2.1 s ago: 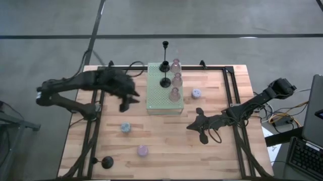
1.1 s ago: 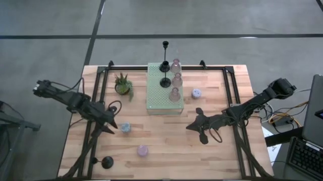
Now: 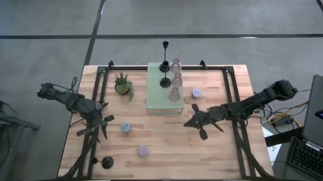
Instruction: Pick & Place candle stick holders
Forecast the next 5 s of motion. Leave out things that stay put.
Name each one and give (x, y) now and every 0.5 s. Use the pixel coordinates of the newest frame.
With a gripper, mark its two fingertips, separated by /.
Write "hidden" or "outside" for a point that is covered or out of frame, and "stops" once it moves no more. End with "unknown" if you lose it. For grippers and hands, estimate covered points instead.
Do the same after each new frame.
black metal candlestick: (104, 162) (104, 162) (104, 162) (104, 162) (104, 162) (104, 162) (104, 162) (104, 162) (104, 162) (105, 161) (114, 160)
robot's left gripper: (108, 140)/(102, 143) (110, 144)/(104, 147) (111, 146)/(105, 148) (101, 150)/(95, 151) (102, 151)/(96, 152) (103, 156)/(96, 157) (104, 160)/(97, 161) (104, 165)/(98, 166) (104, 166)/(101, 167) (104, 167)/(104, 167) (114, 164)/(114, 164)
robot's right gripper: (184, 126)/(184, 126) (182, 112)/(182, 112) (183, 108)/(183, 108) stops

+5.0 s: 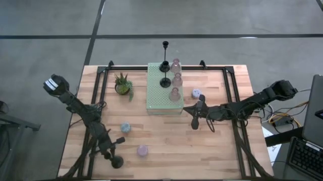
black metal candlestick: (114, 160) (124, 156) (138, 131) (147, 112) (153, 98) (158, 94) (162, 91) stops
robot's left gripper: (114, 164)/(114, 164) (122, 157)/(121, 157) (135, 129)/(135, 130) (150, 111)/(150, 111) (155, 94)/(156, 95) (162, 88)/(162, 88) (167, 85)/(167, 86) stops

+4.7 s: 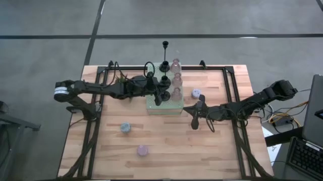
robot's left gripper: (168, 85)/(168, 86) (167, 85)/(168, 87) (165, 84)/(167, 89) (154, 86)/(156, 92) (145, 105)/(144, 111) (145, 107)/(145, 112) (127, 114)/(130, 124) (122, 116)/(126, 126) (124, 120)/(127, 130) (123, 121)/(127, 131) (124, 122)/(128, 132)

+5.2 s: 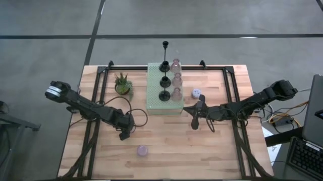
small blue candle holder: hidden hidden hidden hidden (138, 88) (142, 75) (147, 65) (150, 64) (150, 65) stops
robot's left gripper: (124, 123)/(128, 133) (125, 123)/(128, 132) (126, 123)/(128, 132) (129, 115)/(131, 124) (137, 94)/(140, 103) (139, 73)/(145, 80) (143, 62)/(151, 65) (146, 61)/(154, 65) (146, 64)/(154, 67) stops

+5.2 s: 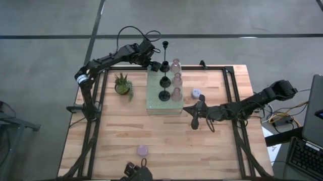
robot's left gripper: (148, 64)/(155, 67) (148, 63)/(156, 67) (147, 62)/(155, 66) (137, 69)/(145, 75) (132, 93)/(139, 101) (142, 119)/(144, 129) (141, 132)/(142, 143) (140, 142)/(140, 154) (142, 144)/(141, 156) (142, 146)/(141, 158) (144, 145)/(143, 157)

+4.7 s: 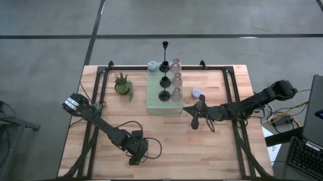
small lilac-pink candle holder: (143, 152) (143, 152) (143, 152) (143, 152) (144, 138) (144, 125) (147, 107) (150, 84) (153, 75) stops
robot's left gripper: (143, 145)/(142, 157) (144, 145)/(143, 157) (145, 144)/(144, 156) (145, 145)/(145, 156) (144, 144)/(144, 155) (143, 134)/(143, 145) (148, 100)/(151, 110) (148, 78)/(153, 86) (151, 71)/(157, 78) stops

